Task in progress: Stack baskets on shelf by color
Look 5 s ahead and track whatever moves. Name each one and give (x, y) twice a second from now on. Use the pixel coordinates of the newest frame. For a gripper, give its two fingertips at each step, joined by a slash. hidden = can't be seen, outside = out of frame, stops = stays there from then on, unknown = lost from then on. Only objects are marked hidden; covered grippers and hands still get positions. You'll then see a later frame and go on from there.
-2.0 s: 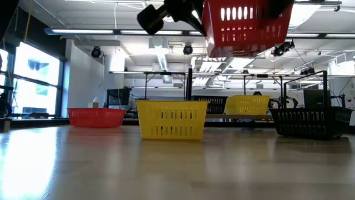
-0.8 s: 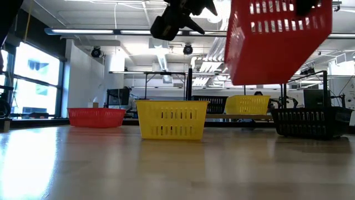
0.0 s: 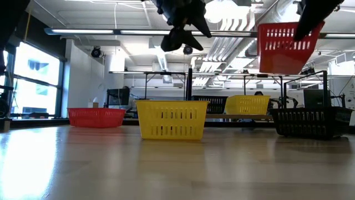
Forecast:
red plastic basket: (288, 47) (289, 53) (286, 61) (287, 79) (288, 91) (290, 97) (291, 100) stops
robot's left gripper: (202, 50)/(209, 39) (198, 55)/(204, 46) (198, 56)/(204, 47) (198, 56)/(203, 47) (198, 55)/(203, 47) (198, 54)/(204, 45) stops
robot's right gripper: (296, 41)/(296, 41) (297, 50)/(297, 50) (301, 61)/(301, 61) (304, 80)/(304, 80) (300, 91)/(300, 91) (305, 95)/(305, 95) (301, 100)/(301, 100) stops

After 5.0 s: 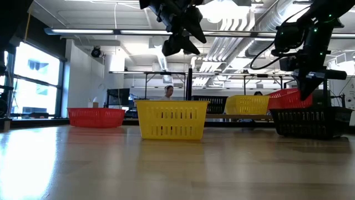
robot's left gripper: (199, 53)/(204, 44) (199, 53)/(204, 44) (199, 53)/(204, 44) (199, 53)/(204, 44) (199, 53)/(205, 43) (198, 54)/(203, 44) (178, 58)/(181, 48) (155, 43)/(156, 34) (145, 16)/(142, 2) (137, 3)/outside (139, 6)/outside
robot's right gripper: (302, 100)/(302, 100) (302, 100)/(302, 100) (301, 100)/(301, 100) (300, 100)/(298, 99) (304, 96)/(302, 95) (293, 75)/(292, 76) (282, 51)/(283, 53) (284, 46)/(287, 49) (311, 67)/(316, 68) (334, 81)/(342, 81) (304, 90)/(309, 90)

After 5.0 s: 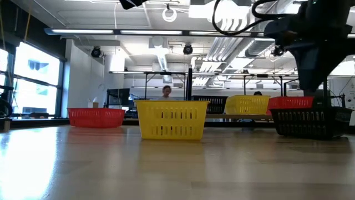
black plastic basket: (312, 122) (312, 122) (308, 119) (288, 109) (252, 86) (227, 66) (214, 67) (211, 78) (211, 86) (211, 88) (210, 97)
robot's left gripper: (139, 6)/outside (139, 6)/outside (139, 6)/outside (139, 7)/outside (140, 7)/outside (146, 18)/(145, 7) (151, 32)/(152, 24) (151, 41)/(155, 35) stops
robot's right gripper: (304, 90)/(309, 90) (295, 98)/(298, 98) (307, 116)/(310, 115) (284, 97)/(284, 97) (248, 47)/(248, 47) (231, 46)/(231, 46) (226, 60)/(226, 60) (220, 74)/(220, 74) (219, 81)/(219, 81) stops

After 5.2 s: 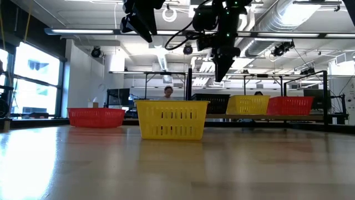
yellow plastic basket: (172, 119) (172, 119) (172, 119) (172, 119) (172, 119) (172, 119) (171, 119) (165, 119) (175, 108) (198, 89) (220, 65)
robot's left gripper: (151, 42)/(155, 36) (149, 39)/(154, 31) (139, 37)/(144, 28) (135, 61)/(139, 52) (146, 56)/(143, 44) (140, 92)/(148, 88) (141, 111)/(152, 108) (143, 117)/(147, 117) (153, 113)/(154, 113) (182, 101)/(183, 101) (224, 64)/(224, 64)
robot's right gripper: (219, 81)/(218, 81) (226, 65)/(227, 66) (230, 52)/(232, 54) (244, 48)/(245, 49) (240, 51)/(241, 52) (238, 51)/(239, 52) (237, 50)/(239, 52) (250, 44)/(251, 46) (265, 14)/(261, 19) outside outside

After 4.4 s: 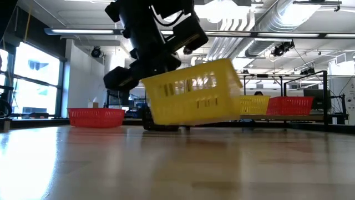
yellow plastic basket: (194, 94) (215, 70) (237, 46) (252, 29) (256, 28) (262, 30) (270, 24) (265, 13) (256, 7) (252, 15) (246, 31)
robot's left gripper: (173, 105)/(173, 105) (220, 71)/(220, 71) (222, 55)/(222, 54) (224, 52)/(224, 52) (229, 46)/(229, 46) (225, 49)/(232, 40) (221, 43)/(228, 31) (206, 15)/(209, 3) (188, 1)/outside (181, 3)/outside (179, 8)/outside
robot's right gripper: outside outside outside/(245, 3) (269, 7)/(258, 16) (266, 27)/(265, 28) (274, 23)/(274, 23) (285, 6)/(285, 6) (262, 6)/(262, 6) (249, 11)/(249, 11) (248, 18)/(248, 18) (240, 35)/(240, 35)

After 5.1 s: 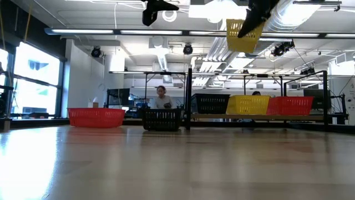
yellow plastic basket: (244, 36) (246, 56) (245, 73) (243, 84) (244, 91) (245, 95) (246, 99) (246, 103) stops
robot's right gripper: (239, 38)/(239, 38) (244, 66)/(244, 66) (249, 78)/(249, 78) (248, 88)/(248, 88) (247, 94)/(247, 94) (248, 94)/(248, 94) (245, 90)/(243, 90) (249, 87)/(248, 87) (254, 90)/(251, 91) (261, 98)/(260, 98) (265, 91)/(264, 93)

